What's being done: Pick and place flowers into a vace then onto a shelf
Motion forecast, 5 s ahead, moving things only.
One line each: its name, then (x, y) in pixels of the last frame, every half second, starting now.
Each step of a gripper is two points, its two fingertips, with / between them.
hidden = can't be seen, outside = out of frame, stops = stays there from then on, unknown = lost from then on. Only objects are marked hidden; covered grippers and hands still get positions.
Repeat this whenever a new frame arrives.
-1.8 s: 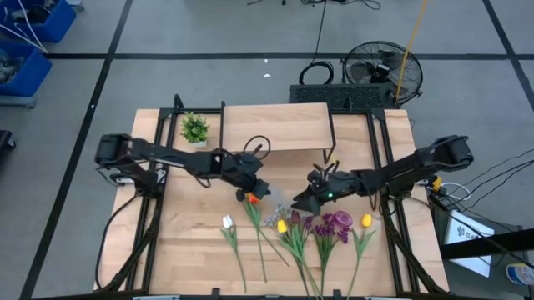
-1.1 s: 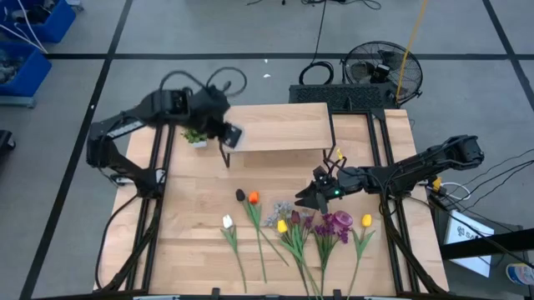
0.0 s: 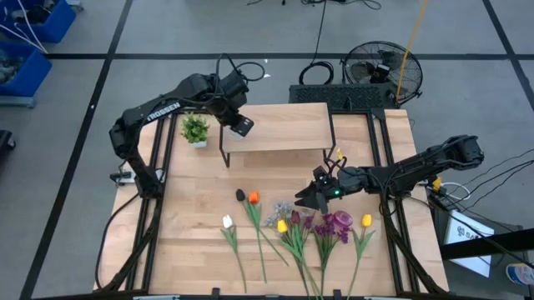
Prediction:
robot's left gripper: (238, 127)/(243, 130) (239, 120)/(245, 124) (238, 126)/(244, 129) (239, 126)/(245, 129) (241, 124)/(247, 128) (240, 124)/(247, 127) (242, 123)/(248, 126) (248, 123)/(254, 126) (249, 122)/(255, 125) (250, 121)/(256, 124) (258, 103)/(262, 107)
robot's right gripper: (294, 203)/(294, 196) (294, 203)/(294, 196) (294, 203)/(294, 196) (291, 166)/(292, 160) (263, 144)/(269, 133) (247, 138)/(253, 124) (243, 128)/(250, 113) (245, 129)/(252, 114) (246, 132)/(252, 117) (248, 132)/(255, 118) (270, 157)/(272, 140)

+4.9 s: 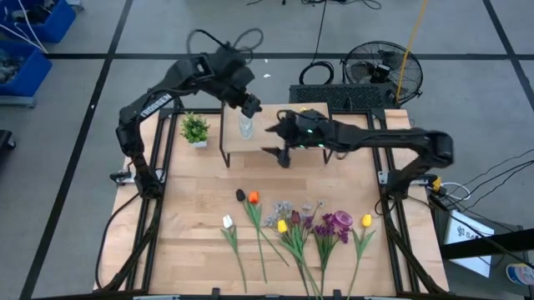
purple glass vase: (342, 221) (342, 221) (342, 221) (342, 221) (342, 221) (335, 221) (327, 222) (311, 179) (301, 134) (300, 125) (302, 125)
robot's left gripper: (256, 107)/(261, 110) (261, 103)/(265, 109) (265, 111)/(268, 119) (268, 114)/(272, 122) (268, 115)/(272, 122) (268, 115)/(272, 122) (268, 115)/(272, 122) (256, 102)/(260, 109) (243, 92)/(247, 99) stops
robot's right gripper: (263, 150)/(266, 134) (332, 212)/(332, 195) (351, 220)/(359, 206) (349, 215)/(358, 204) (343, 217)/(350, 206) (338, 218)/(342, 212) (333, 218)/(334, 217) (320, 176)/(321, 175) (307, 120)/(307, 118) (311, 117)/(312, 116) (308, 119)/(310, 112)

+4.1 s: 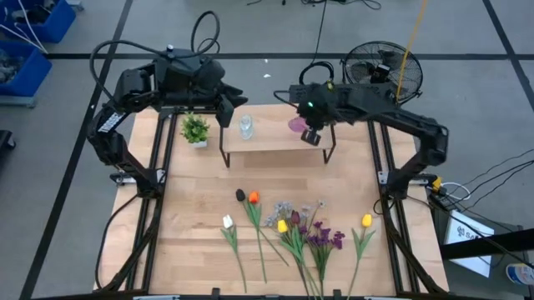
robot's left gripper: (243, 92)/(247, 99) (243, 94)/(248, 101) (243, 94)/(248, 101) (243, 94)/(248, 101) (243, 94)/(248, 101) (235, 134)/(239, 141) (218, 196)/(225, 201) (226, 228)/(234, 229) (224, 221)/(231, 220) (234, 220)/(235, 220) (238, 221)/(238, 221)
robot's right gripper: (308, 118)/(308, 117) (311, 118)/(312, 116) (307, 119)/(309, 111) (306, 117)/(309, 108) (310, 114)/(313, 105) (328, 154)/(329, 144) (340, 189)/(342, 181) (331, 194)/(332, 186) (325, 193)/(327, 185) stops

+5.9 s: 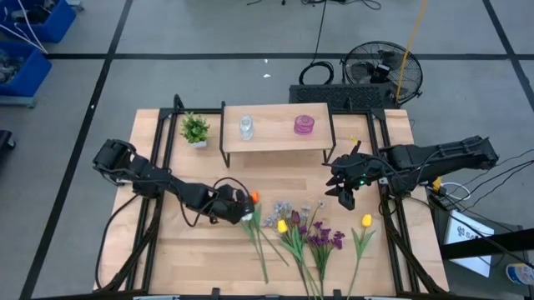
white tulip: (253, 237) (253, 242) (251, 225) (242, 155) (235, 100) (240, 90) (242, 93) (244, 96) stops
robot's left gripper: (246, 213)/(246, 213) (250, 217)/(251, 217) (259, 212)/(259, 212) (244, 132)/(244, 132) (226, 74)/(226, 74) (228, 64)/(229, 64) (231, 71)/(232, 71) (239, 82)/(243, 85) (233, 77)/(246, 83) (240, 78)/(253, 87) (243, 173)/(252, 181)
robot's right gripper: (326, 193)/(327, 185) (326, 193)/(327, 185) (316, 190)/(317, 182) (307, 180)/(307, 171) (305, 159)/(308, 150) (306, 157)/(309, 148) (306, 157)/(309, 149) (306, 158)/(309, 149) (306, 158)/(309, 149) (306, 158)/(309, 150) (305, 166)/(307, 157)

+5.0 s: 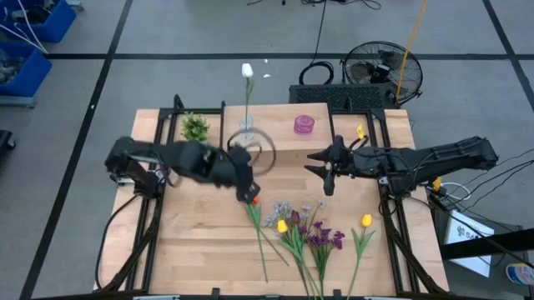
black tulip: (256, 222) (256, 222) (256, 222) (254, 224) (253, 229) (255, 207) (233, 131) (230, 92) (235, 88) (237, 91) (239, 93)
robot's left gripper: (243, 173)/(252, 181) (236, 203)/(248, 205) (233, 196)/(244, 196) (236, 199)/(247, 197) (239, 197)/(242, 197) (255, 181)/(256, 181) (222, 90)/(223, 90) (226, 57)/(227, 57) (235, 58)/(236, 59) (235, 65)/(237, 66) (236, 69)/(244, 74)
robot's right gripper: (305, 166)/(307, 157) (303, 173)/(305, 164) stops

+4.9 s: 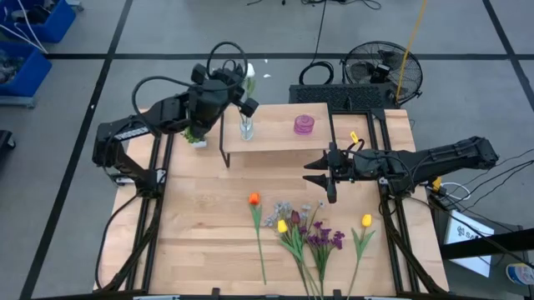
black tulip: (239, 93) (241, 90) (243, 86) stops
orange tulip: (257, 228) (257, 228) (257, 228) (257, 228) (257, 228) (257, 228) (257, 228) (257, 229) (250, 211) (233, 162) (217, 112)
robot's left gripper: (238, 71)/(243, 74) (234, 66)/(250, 76) (232, 72)/(250, 84) (235, 83)/(253, 96) (252, 161)/(263, 171) (258, 191)/(269, 196) (245, 198)/(256, 202) (249, 195)/(260, 198) (244, 200)/(253, 203) (256, 191)/(257, 191) (207, 88)/(208, 88)

